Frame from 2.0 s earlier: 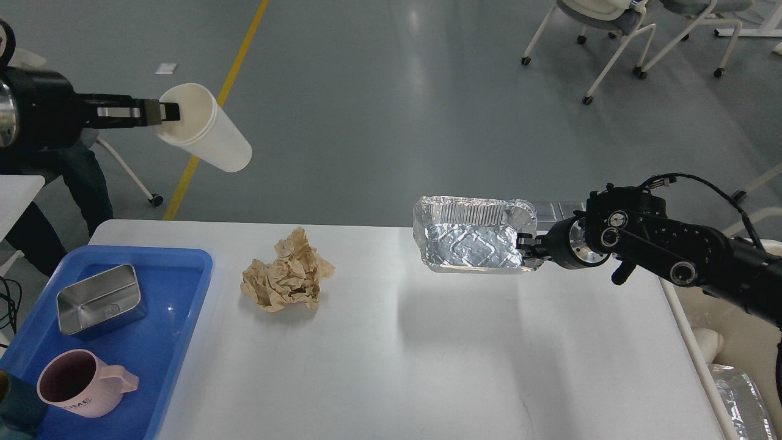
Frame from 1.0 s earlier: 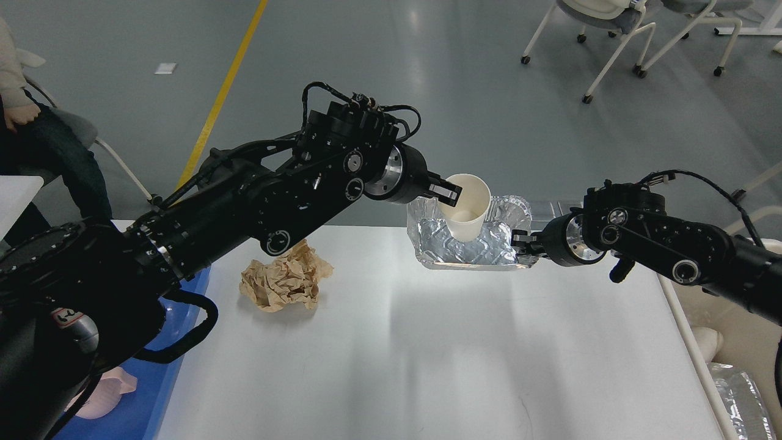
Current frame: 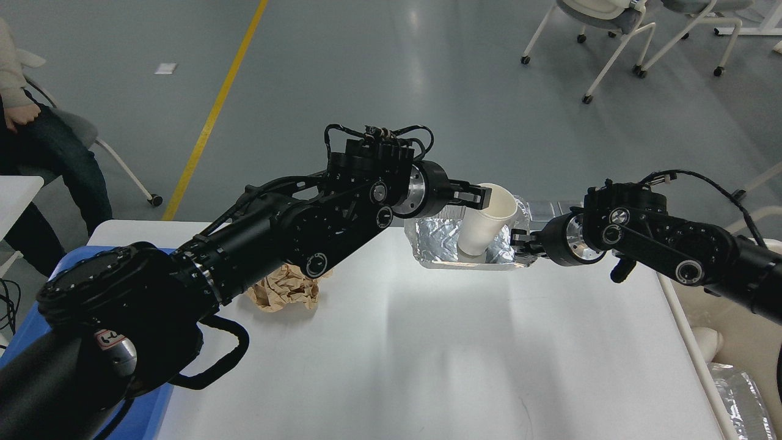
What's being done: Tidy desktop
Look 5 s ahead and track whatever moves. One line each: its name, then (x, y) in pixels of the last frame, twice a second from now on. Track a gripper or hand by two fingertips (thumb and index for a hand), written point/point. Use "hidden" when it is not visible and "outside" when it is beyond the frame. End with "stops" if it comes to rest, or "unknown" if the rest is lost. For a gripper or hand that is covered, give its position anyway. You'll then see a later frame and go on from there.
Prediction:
white paper cup: (486, 219) (491, 220) (512, 218) (509, 221) (507, 216) (510, 215) (514, 218) (528, 216) stops
aluminium foil tray: (469, 232) (473, 231) (473, 230) (473, 232) (471, 228) (472, 227) (477, 230) (487, 229) (492, 229) stops
crumpled brown paper: (287, 274) (287, 274) (287, 274) (287, 274) (287, 274) (287, 274) (287, 274) (287, 274) (292, 273) (306, 275) (284, 239)
robot's left gripper: (486, 190)/(457, 184) (427, 130)/(399, 128) (172, 164)/(131, 170) (71, 230)/(21, 239) (73, 236)/(20, 246) (150, 207)/(109, 221) (246, 245)/(208, 252) (294, 270)/(255, 267) (285, 270)/(246, 267) (298, 276)/(291, 275) (282, 262)/(282, 262)
robot's right gripper: (514, 249)/(514, 249) (520, 252)/(520, 252) (515, 255)/(515, 255) (517, 258)/(517, 258) (512, 254)/(512, 254) (512, 254)/(512, 254) (519, 257)/(519, 257) (530, 256)/(530, 256) stops

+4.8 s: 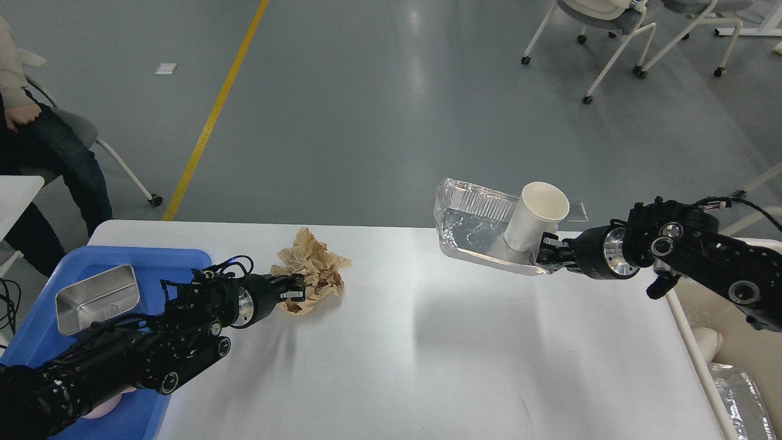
white paper cup: (535, 216) (529, 216) (524, 216) (523, 216) (528, 213) (534, 209) (572, 208) (696, 227) hidden hidden hidden
aluminium foil tray: (496, 227) (490, 228) (485, 229) (483, 229) (486, 227) (489, 223) (516, 222) (618, 224) (717, 260) (745, 330) (747, 357)
crumpled brown paper: (309, 273) (238, 175) (257, 101) (372, 104) (455, 155) (495, 192) (527, 211) (631, 216) (726, 250) (750, 324) (750, 354)
seated person's hand: (15, 131)/(34, 119) (15, 131)/(34, 119) (15, 131)/(34, 119) (14, 131)/(34, 119) (14, 131)/(33, 119) (15, 131)/(34, 119) (15, 131)/(34, 119) (15, 131)/(35, 119) (16, 131)/(35, 119) (15, 130)/(34, 118) (36, 96)/(41, 96)
robot's left gripper: (297, 273)/(297, 273) (229, 214)/(229, 214) (207, 67)/(206, 67) (384, 119)/(383, 119) (464, 178)/(462, 178) (493, 187)/(449, 188) (494, 138)/(453, 156) (273, 65)/(290, 115) (154, 138)/(201, 176) (137, 157)/(186, 191) (118, 154)/(170, 187)
robot's right gripper: (536, 256)/(536, 256) (532, 256)/(532, 256) (526, 258)/(526, 258) (523, 258)/(523, 258) (529, 252)/(529, 252) (526, 250)/(526, 250) (542, 251)/(542, 251) (639, 262)/(639, 262) outside outside (725, 267)/(732, 315)

